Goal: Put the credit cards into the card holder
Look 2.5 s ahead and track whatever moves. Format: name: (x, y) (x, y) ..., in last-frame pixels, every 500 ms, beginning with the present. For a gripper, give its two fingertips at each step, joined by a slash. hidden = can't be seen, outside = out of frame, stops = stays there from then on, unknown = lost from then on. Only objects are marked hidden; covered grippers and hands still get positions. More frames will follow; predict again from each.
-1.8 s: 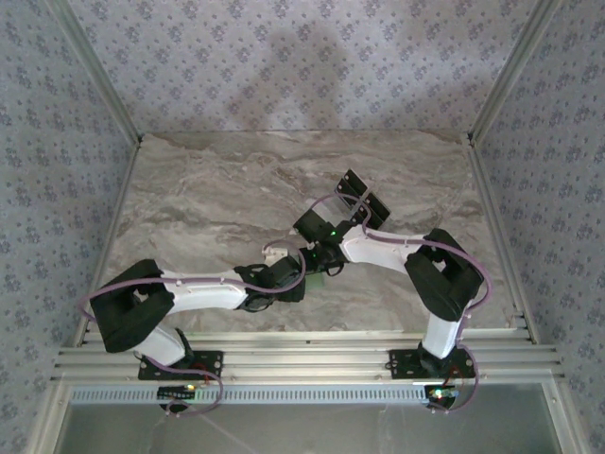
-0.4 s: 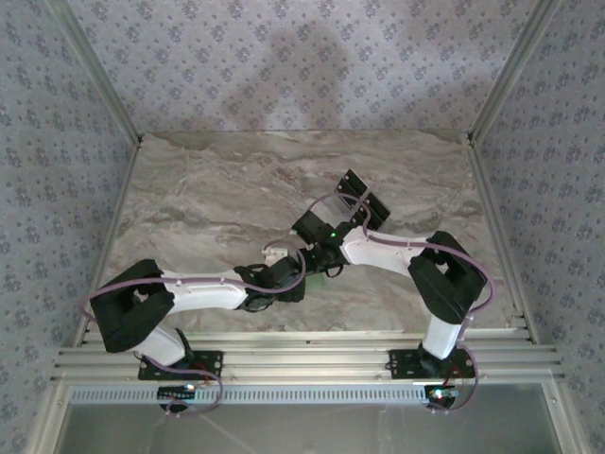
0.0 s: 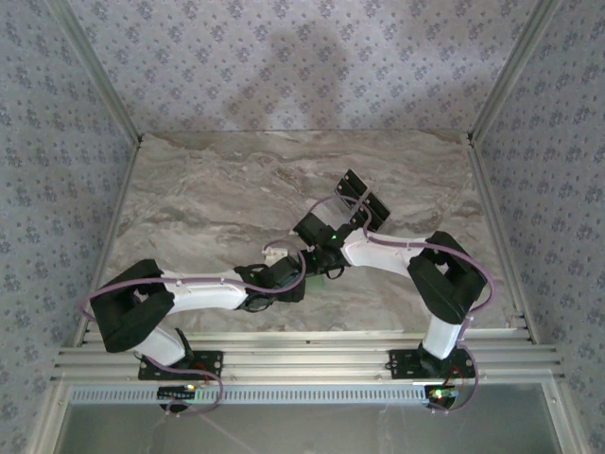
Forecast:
robot's left gripper: (265, 282)/(296, 284) (265, 282)/(296, 284) (265, 282)/(296, 284) (261, 280)/(293, 284) (216, 227)/(252, 222) (144, 221)/(179, 207)
robot's right gripper: (309, 268)/(309, 268) (309, 270)/(310, 270) (310, 275)/(311, 274) (294, 265)/(309, 263) (301, 196)/(333, 198) (413, 203)/(447, 216)

